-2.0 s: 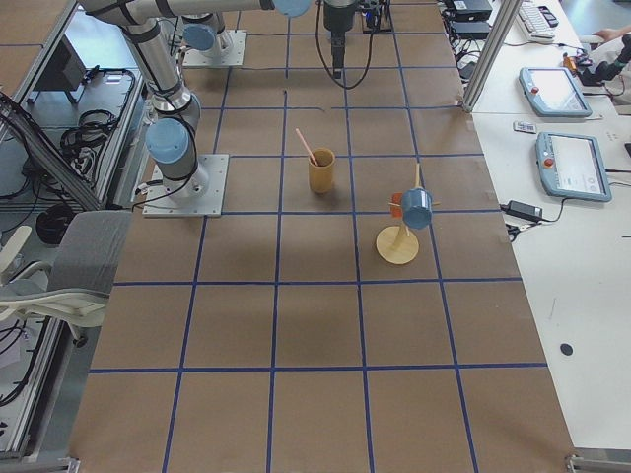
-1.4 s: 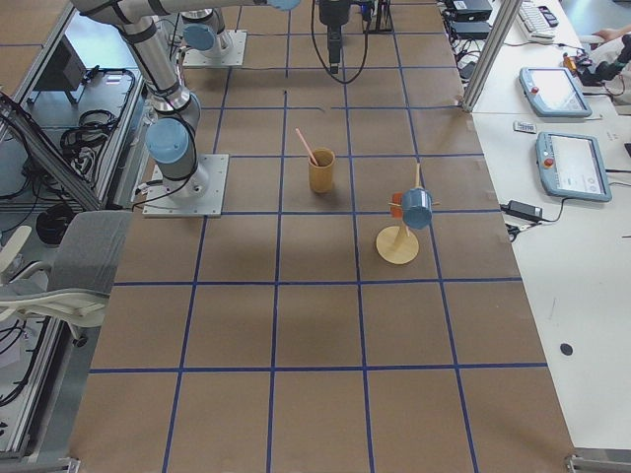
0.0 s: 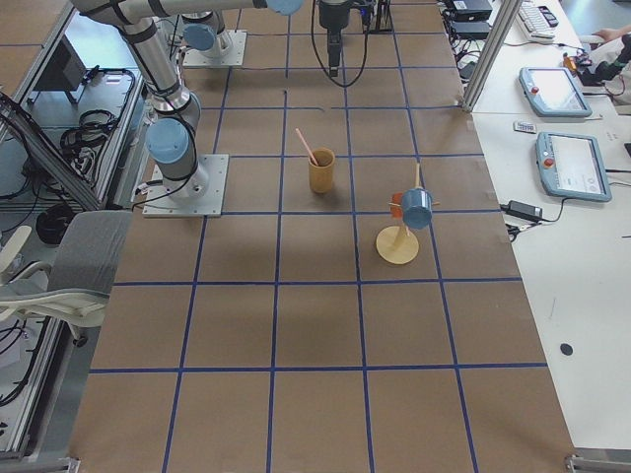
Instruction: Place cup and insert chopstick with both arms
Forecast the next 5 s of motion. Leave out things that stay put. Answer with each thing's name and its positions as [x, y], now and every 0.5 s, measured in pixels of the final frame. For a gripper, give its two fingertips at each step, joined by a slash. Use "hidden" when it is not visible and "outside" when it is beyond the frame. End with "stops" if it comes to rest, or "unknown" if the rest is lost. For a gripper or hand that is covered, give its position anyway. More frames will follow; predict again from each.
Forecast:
robot's left gripper: outside outside outside outside outside outside [341, 3]/[339, 15] [335, 12]/[334, 24] [334, 18]/[334, 27] [335, 23]/[335, 24] [337, 19]/[337, 20]
robot's right gripper: [334, 58]/[334, 76] [333, 57]/[333, 75] [334, 59]/[334, 78] [347, 88]/[342, 108] [340, 106]/[329, 126] [325, 127]/[312, 144] [314, 133]/[301, 147] [311, 134]/[297, 146] [310, 134]/[297, 145] [307, 135]/[297, 144] [304, 135]/[296, 142]

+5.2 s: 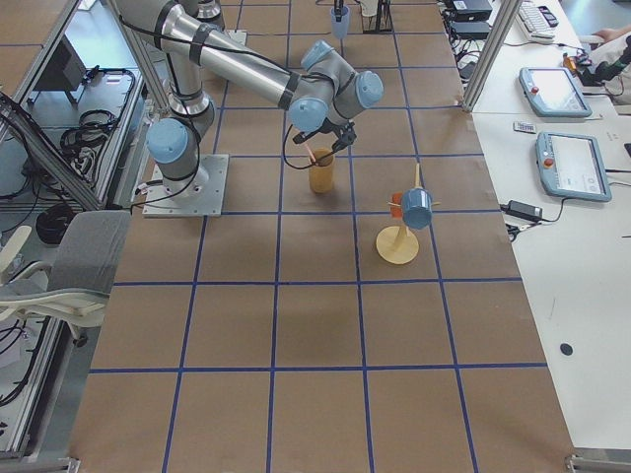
pink chopstick: [314, 158] [314, 154] [315, 149] [315, 145] [316, 132] [327, 111] [341, 89] [355, 66] hidden hidden hidden
light blue cup: [339, 23] hidden hidden hidden hidden hidden hidden [350, 97] [350, 97] [350, 97] hidden
robot's left gripper: [340, 20]/[340, 21] [345, 42]/[345, 43] [353, 68]/[353, 69] [354, 88]/[354, 89] [352, 91]/[353, 92] [356, 75]/[363, 86] [362, 35]/[365, 48] [353, 1]/[353, 13] outside outside outside
robot's right gripper: [303, 135]/[295, 141] [299, 137]/[296, 139] [299, 134]/[297, 135] [303, 120]/[301, 121] [302, 103]/[300, 104] [311, 80]/[309, 82] [323, 53]/[320, 54] [343, 23]/[340, 24] [359, 12]/[356, 13] [360, 24]/[358, 25] [364, 33]/[361, 33]

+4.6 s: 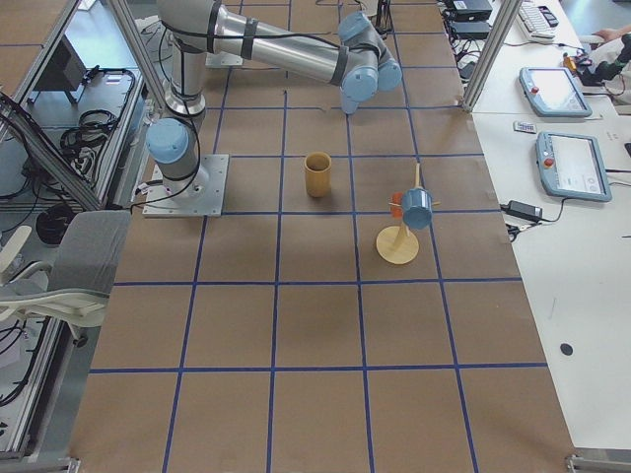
robot's right gripper: [361, 27]/[358, 27] [362, 36]/[360, 36] [360, 40]/[358, 41] [366, 40]/[352, 41] [373, 43]/[348, 49] [374, 55]/[348, 66] [368, 64]/[348, 82] [360, 74]/[350, 95] [353, 76]/[350, 97] [348, 66]/[347, 86] [348, 65]/[347, 84]

